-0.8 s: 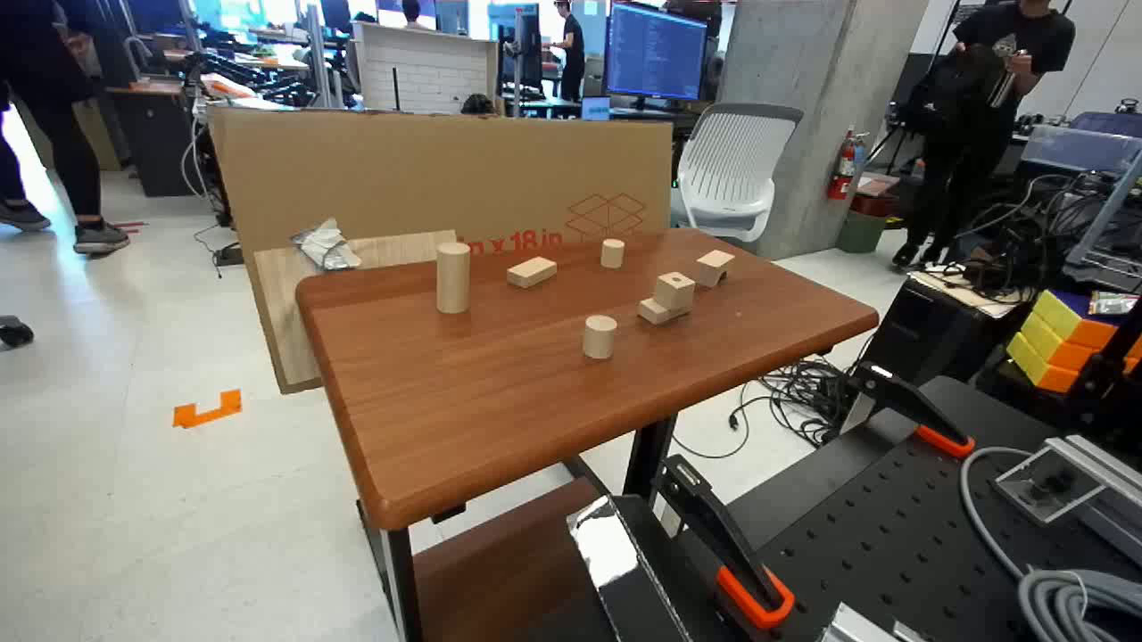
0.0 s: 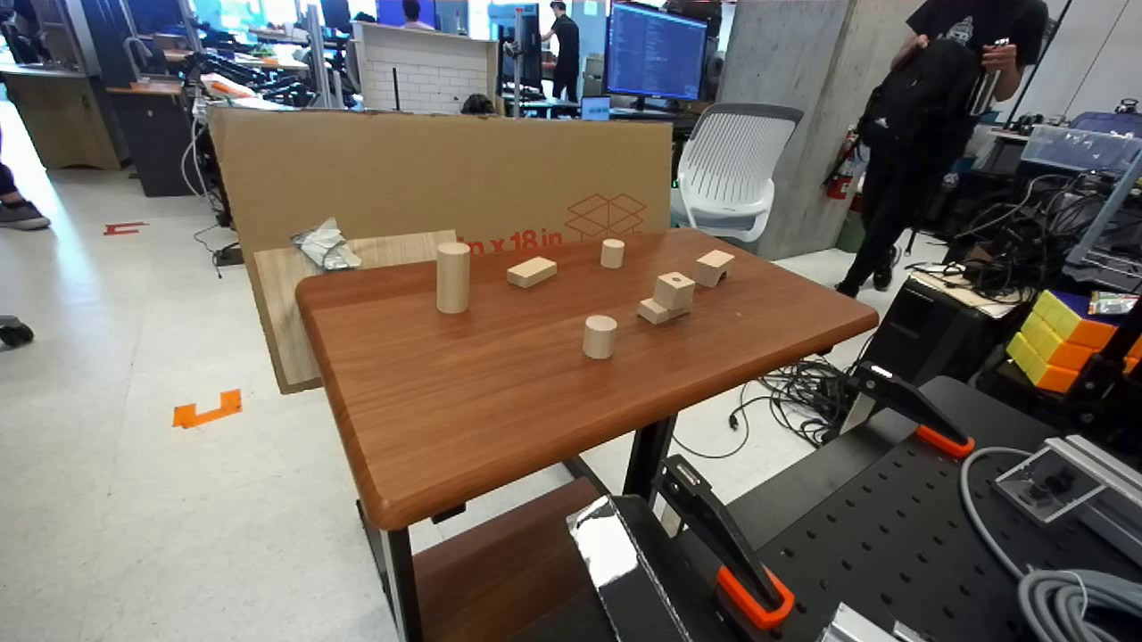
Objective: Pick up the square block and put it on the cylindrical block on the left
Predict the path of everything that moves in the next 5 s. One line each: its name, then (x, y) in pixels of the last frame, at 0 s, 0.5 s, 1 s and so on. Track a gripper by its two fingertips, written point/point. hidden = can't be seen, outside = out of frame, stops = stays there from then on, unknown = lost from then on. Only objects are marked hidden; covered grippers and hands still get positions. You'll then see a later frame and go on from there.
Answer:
square wooden block with hole: (674, 291) (674, 291) (674, 291) (674, 291) (674, 291) (674, 291) (674, 291) (674, 291) (673, 288) (650, 271) (628, 269)
gripper: outside outside outside (819, 105)/(777, 115) (745, 203)/(688, 207) (712, 234)/(649, 239) (702, 259)/(641, 268) (701, 279)/(654, 292) (689, 286)/(669, 292) (657, 260)/(636, 267) (640, 263)/(617, 271)

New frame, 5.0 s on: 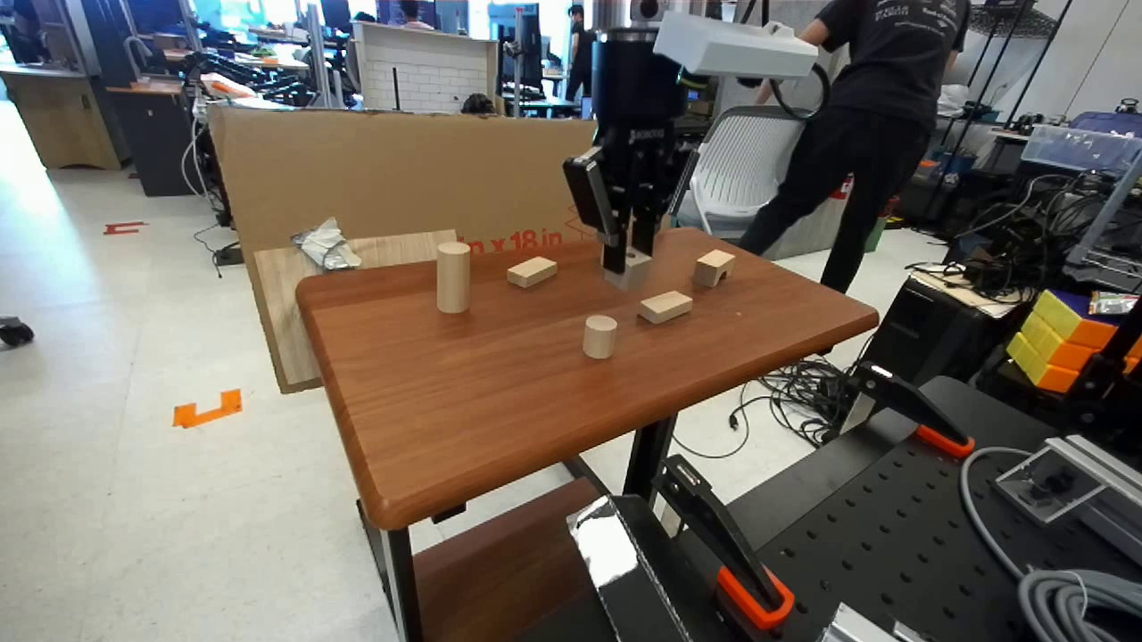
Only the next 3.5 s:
square wooden block with hole: (628, 269) (616, 295) (609, 300) (607, 298) (609, 304) (611, 311) stops
gripper: (640, 263)/(617, 271) (628, 289)/(604, 298) (622, 293)/(597, 301) (621, 291)/(596, 299) (623, 294)/(598, 303) (625, 302)/(600, 312) (617, 305)/(592, 316) (636, 269)/(574, 291)

